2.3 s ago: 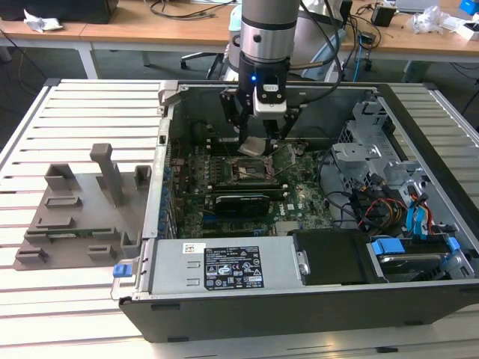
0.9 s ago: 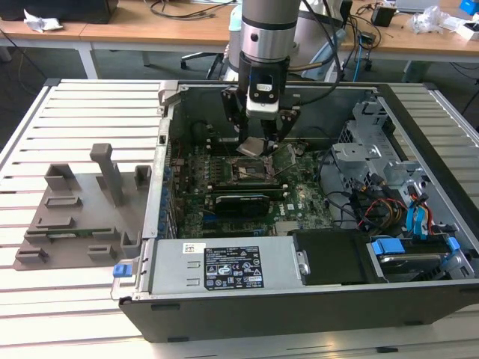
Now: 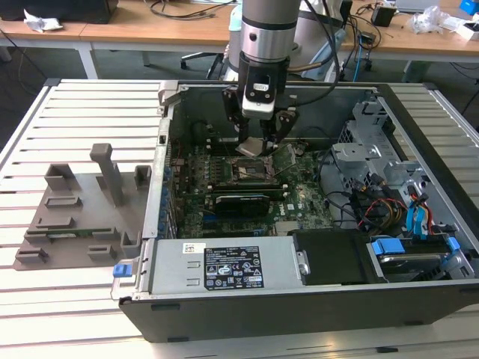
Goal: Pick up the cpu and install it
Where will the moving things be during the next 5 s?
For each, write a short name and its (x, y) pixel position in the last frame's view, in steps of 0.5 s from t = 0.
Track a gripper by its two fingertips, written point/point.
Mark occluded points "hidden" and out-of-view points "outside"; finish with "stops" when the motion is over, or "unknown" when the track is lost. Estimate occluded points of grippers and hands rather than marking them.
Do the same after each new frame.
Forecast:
gripper: (264, 155)/(244, 145) (263, 155)/(244, 144) (262, 155)/(244, 144) (262, 156)/(244, 144) (261, 156)/(244, 144) (260, 156)/(244, 144) (258, 157)/(244, 143) (256, 157)/(245, 143) stops

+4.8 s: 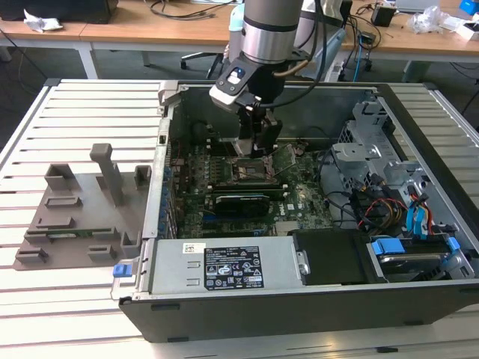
gripper: (254, 158)/(245, 143) (253, 158)/(245, 143) (252, 158)/(246, 142) (251, 158)/(246, 142) (250, 158)/(246, 142) (249, 158)/(246, 142) (248, 157)/(246, 142) (248, 157)/(247, 142) (247, 157)/(247, 142) (246, 157)/(247, 142) (246, 153)/(246, 136)

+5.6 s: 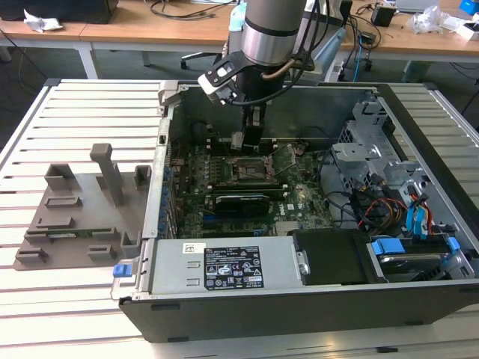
gripper: (246, 153)/(246, 136) (246, 153)/(246, 136) (246, 153)/(246, 136) (247, 153)/(246, 137) (250, 155)/(247, 139) (252, 156)/(249, 140) (252, 157)/(249, 141) stops

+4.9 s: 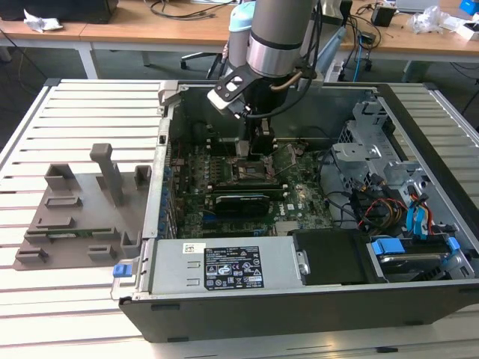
silver square CPU: (248, 149) (248, 150) (248, 152) (249, 156) (249, 158) (249, 159) (249, 160) (251, 160) (254, 161) (254, 162) (252, 165)
gripper: (251, 160)/(249, 144) (251, 161)/(249, 145) (251, 163)/(250, 147) (252, 167)/(250, 151) (252, 170)/(250, 154) (251, 171)/(250, 155) (251, 172)/(250, 156) (256, 172)/(254, 156) (257, 172)/(255, 156) (256, 174)/(254, 158) (253, 177)/(252, 161)

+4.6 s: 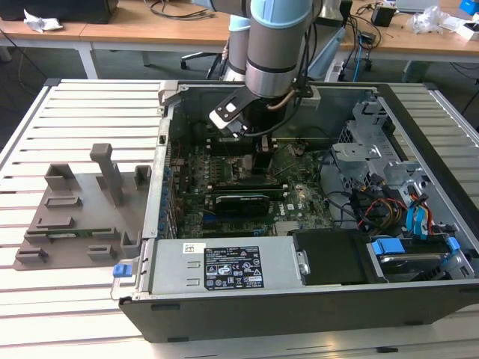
gripper: (255, 174)/(253, 158) (253, 177)/(252, 161) (253, 178)/(251, 163) (253, 178)/(251, 163) (253, 179)/(251, 163) (253, 180)/(251, 162) (254, 177)/(251, 159) (254, 173)/(251, 158) (252, 170)/(252, 163) (249, 169)/(249, 169) (249, 170)/(249, 170)

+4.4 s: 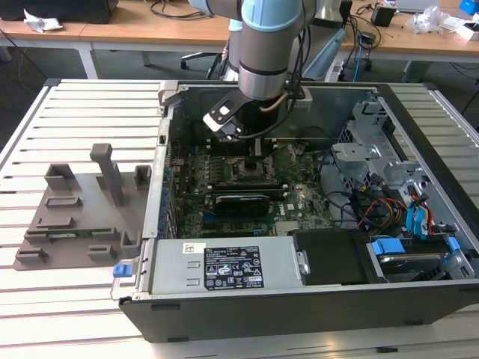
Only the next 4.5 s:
gripper: (249, 169)/(249, 168) (249, 170)/(248, 170) (251, 171)/(251, 171) (254, 169)/(254, 169) (255, 163)/(255, 162) (256, 159)/(256, 159) (256, 157)/(256, 156) (257, 152)/(257, 151) (257, 149)/(257, 148) (258, 143)/(258, 143)

